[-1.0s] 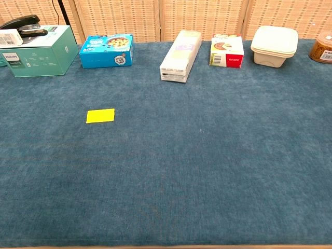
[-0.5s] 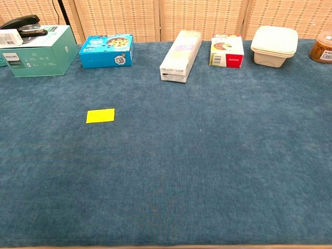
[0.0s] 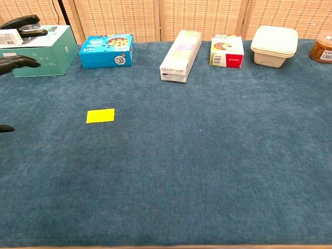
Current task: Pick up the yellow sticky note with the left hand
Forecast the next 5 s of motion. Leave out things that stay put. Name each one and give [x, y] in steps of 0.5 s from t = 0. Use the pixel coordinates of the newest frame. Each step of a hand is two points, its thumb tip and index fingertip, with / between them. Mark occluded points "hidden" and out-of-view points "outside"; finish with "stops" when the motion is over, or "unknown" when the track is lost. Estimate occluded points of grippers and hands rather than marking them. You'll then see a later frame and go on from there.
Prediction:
left robot hand: [13, 129]/[40, 65] [51, 125]/[75, 79] [76, 127]/[98, 84] [89, 125]/[109, 88] [94, 120]/[111, 86] [95, 118]/[112, 87] [92, 118]/[100, 108] [90, 121]/[95, 113] [90, 119]/[93, 115] [90, 118]/[91, 115] [91, 116]/[92, 113]

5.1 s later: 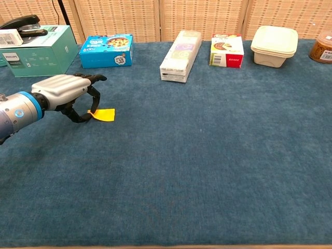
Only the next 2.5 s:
yellow sticky note: [102, 115] [107, 110] [122, 102] [123, 102] [106, 106] [43, 104]
left robot hand: [91, 115]/[92, 113] [105, 108]/[107, 106] [125, 98]/[128, 95] [129, 96]/[141, 72] [113, 100]/[139, 43] [48, 99]/[78, 35]

